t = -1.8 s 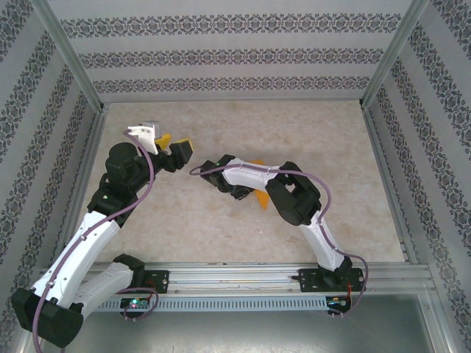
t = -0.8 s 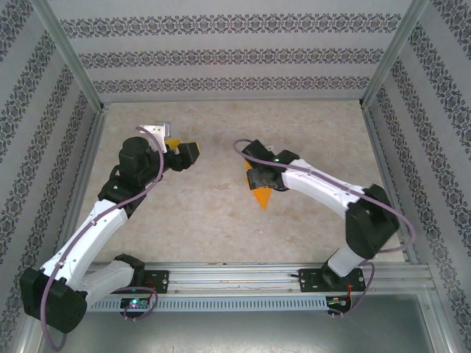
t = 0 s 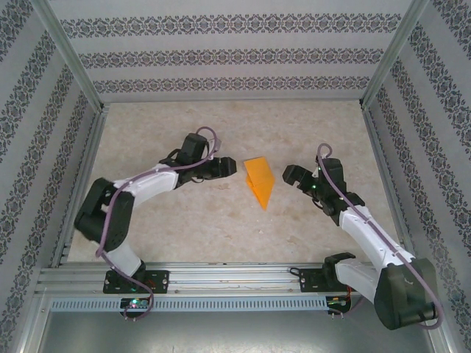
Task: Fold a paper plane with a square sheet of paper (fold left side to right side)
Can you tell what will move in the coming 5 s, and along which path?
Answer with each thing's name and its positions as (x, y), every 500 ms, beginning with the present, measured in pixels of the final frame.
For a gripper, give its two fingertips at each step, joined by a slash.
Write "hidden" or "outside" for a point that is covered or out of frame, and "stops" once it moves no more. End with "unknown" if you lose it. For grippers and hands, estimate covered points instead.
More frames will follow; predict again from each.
orange folded paper: (261, 179) (261, 179) (254, 184) (246, 190) (244, 194) (244, 196) stops
robot's left gripper: (224, 171)/(236, 169) (243, 174)/(252, 171) (249, 177)/(249, 177) (235, 182)/(235, 182) (235, 185)/(235, 185) (234, 188)/(234, 188) (220, 184)/(225, 185) (240, 206)/(247, 213) (244, 213)/(251, 223) (240, 213)/(247, 221) (237, 213)/(241, 218)
robot's right gripper: (287, 172)/(307, 182) (292, 170)/(310, 181) (291, 169)/(306, 180) (266, 179)/(275, 186) (252, 181)/(258, 184) (252, 178)/(254, 180) (254, 180)/(254, 180) (257, 181)/(257, 182) stops

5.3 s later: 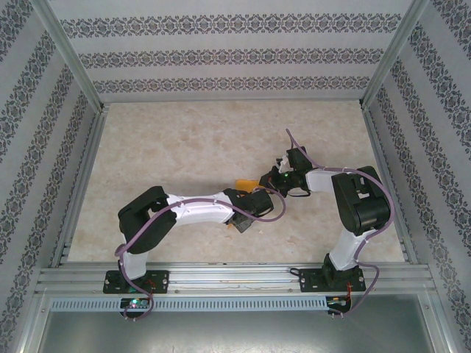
robot's left gripper: (238, 215)/(239, 216) (238, 210)/(238, 210) (249, 210)/(249, 210) (254, 211)/(254, 211) (253, 213)/(253, 213) (249, 209)/(249, 209) (249, 208)/(250, 208) (250, 208)/(250, 208) (250, 208)/(250, 208) (249, 208)/(251, 207) (241, 199)/(245, 197)
robot's right gripper: (258, 186)/(258, 186) (280, 169)/(286, 176) (281, 176)/(288, 182) (276, 181)/(283, 187) (270, 187)/(277, 192) (258, 188)/(265, 192) (252, 189)/(259, 193) (250, 189)/(256, 193) stops

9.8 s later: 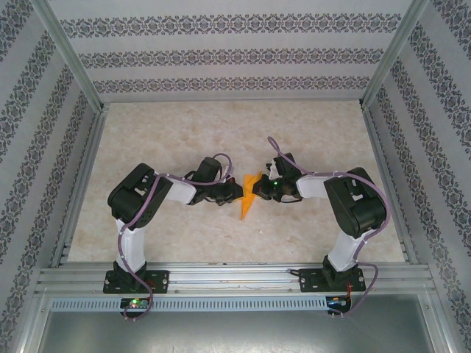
robot's left gripper: (245, 196)/(245, 196) (238, 190)/(239, 189) (247, 194)/(247, 193) (250, 201)/(250, 201) (248, 205)/(249, 205) stops
robot's right gripper: (253, 193)/(253, 193) (253, 193)/(253, 193) (253, 193)/(253, 193) (253, 193)/(253, 193) (253, 193)/(253, 193) (253, 193)/(253, 193) (254, 193)/(254, 193) (255, 193)/(255, 193) (255, 195)/(255, 195) (258, 192)/(258, 192) (263, 186)/(263, 186)

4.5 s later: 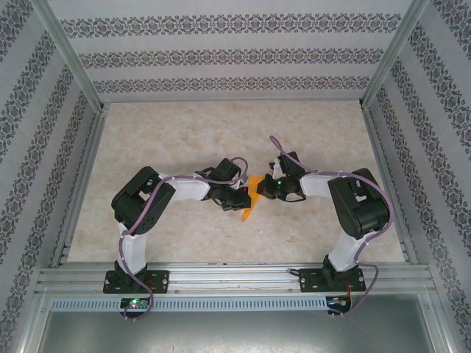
robot's left gripper: (250, 209)/(250, 209) (250, 209)/(250, 209) (250, 209)/(250, 209) (250, 209)/(250, 209) (250, 209)/(250, 209) (250, 209)/(250, 209) (250, 208)/(250, 208) (250, 212)/(250, 212) (250, 214)/(251, 214) (249, 217)/(249, 217) (248, 218)/(248, 218)
robot's right gripper: (258, 192)/(258, 192) (263, 186)/(263, 186) (270, 178)/(270, 178) (278, 171)/(278, 171) (262, 185)/(262, 185) (254, 197)/(254, 197) stops

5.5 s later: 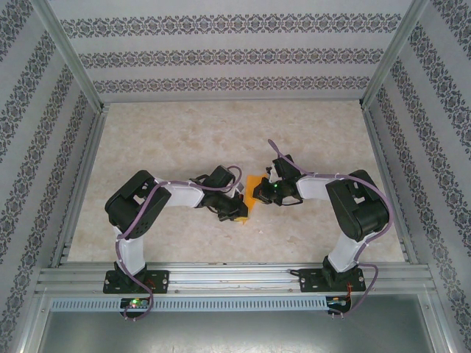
robot's left gripper: (248, 219)/(248, 219) (248, 219)/(248, 219) (246, 221)/(246, 221) (243, 223)/(243, 223) (249, 210)/(249, 210) (254, 209)/(255, 209) (253, 212)/(254, 212) (249, 218)/(249, 218) (246, 225)/(246, 225) (242, 227)/(243, 227) (252, 213)/(252, 213)

